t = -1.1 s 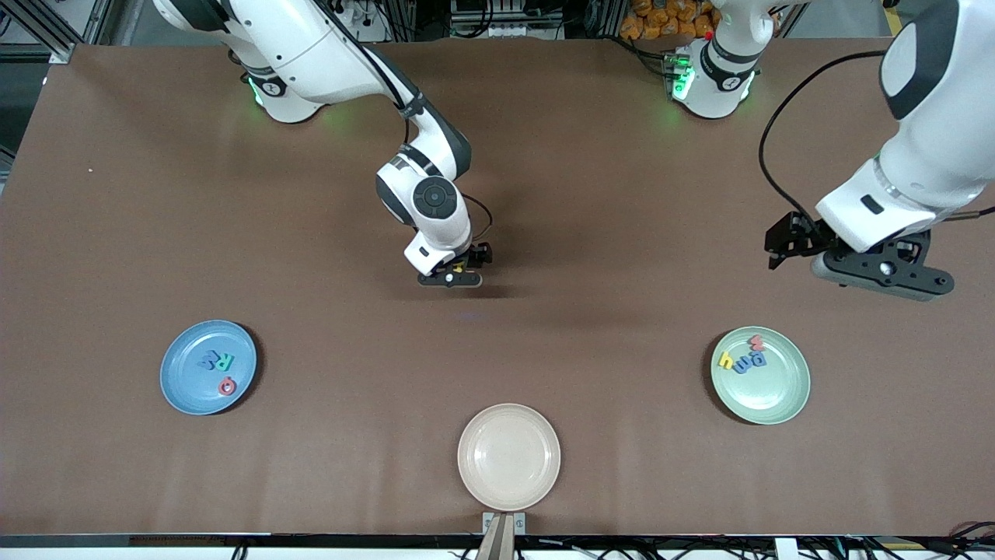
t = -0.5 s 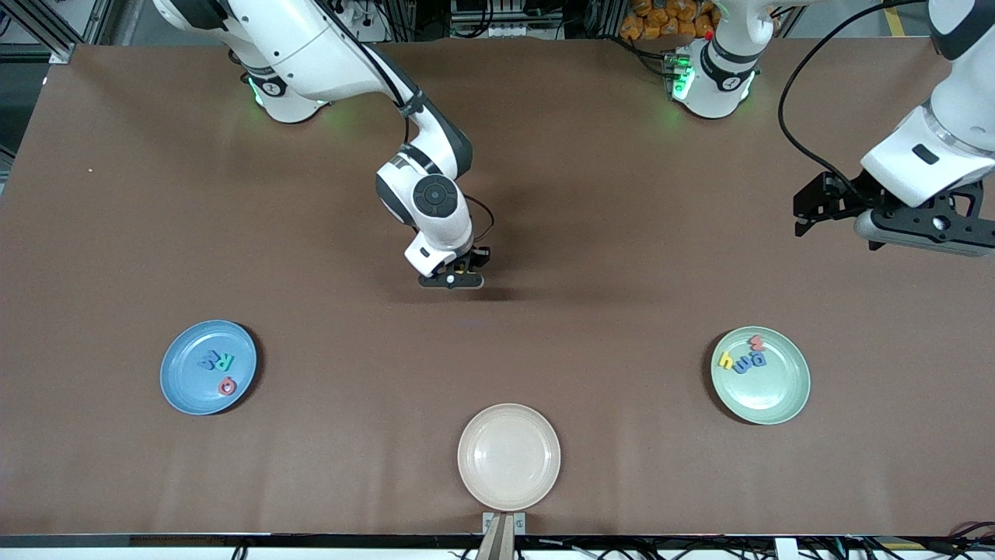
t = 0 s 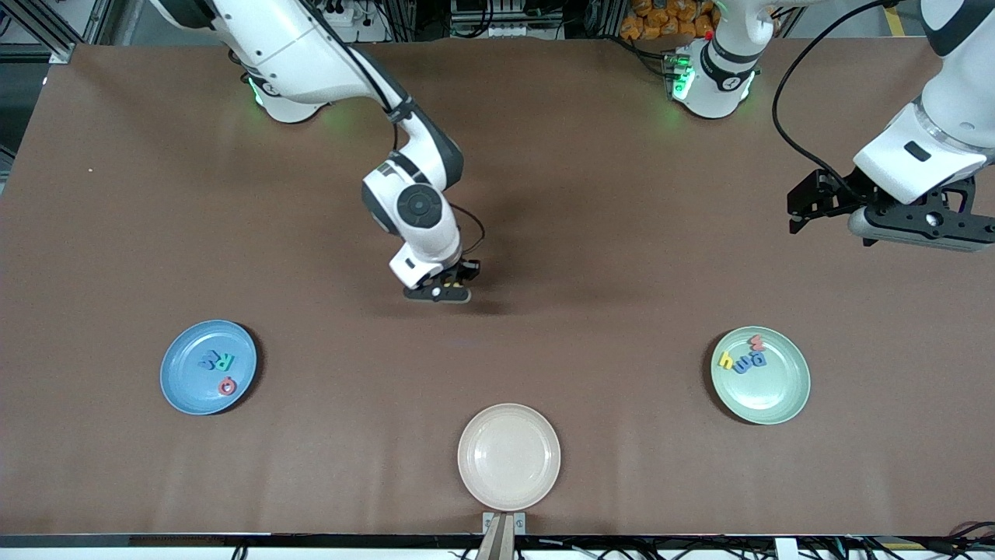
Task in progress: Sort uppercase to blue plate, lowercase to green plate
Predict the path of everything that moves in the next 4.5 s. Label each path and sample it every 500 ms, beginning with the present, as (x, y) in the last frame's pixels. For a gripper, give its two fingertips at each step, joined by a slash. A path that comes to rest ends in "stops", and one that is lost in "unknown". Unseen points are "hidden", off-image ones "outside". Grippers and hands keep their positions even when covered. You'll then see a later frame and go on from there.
yellow letter H: (445, 289) (355, 335) (301, 352) (253, 364) (239, 367) stops
robot's left gripper: (794, 230)/(861, 240) (796, 223)/(861, 233) (793, 220)/(859, 230) (794, 210)/(859, 220) (793, 212)/(858, 222) (806, 214)/(871, 222) (821, 216)/(886, 221) (829, 213)/(895, 215) (836, 212)/(904, 214) (839, 211)/(907, 214)
robot's right gripper: (443, 281)/(457, 281) (351, 331)/(367, 330) (233, 361)/(250, 356) (193, 359)/(218, 351) (182, 351)/(228, 336) (168, 321)/(218, 308) (105, 278)/(164, 267) (43, 227)/(111, 219) (30, 213)/(99, 205) (26, 211)/(95, 204)

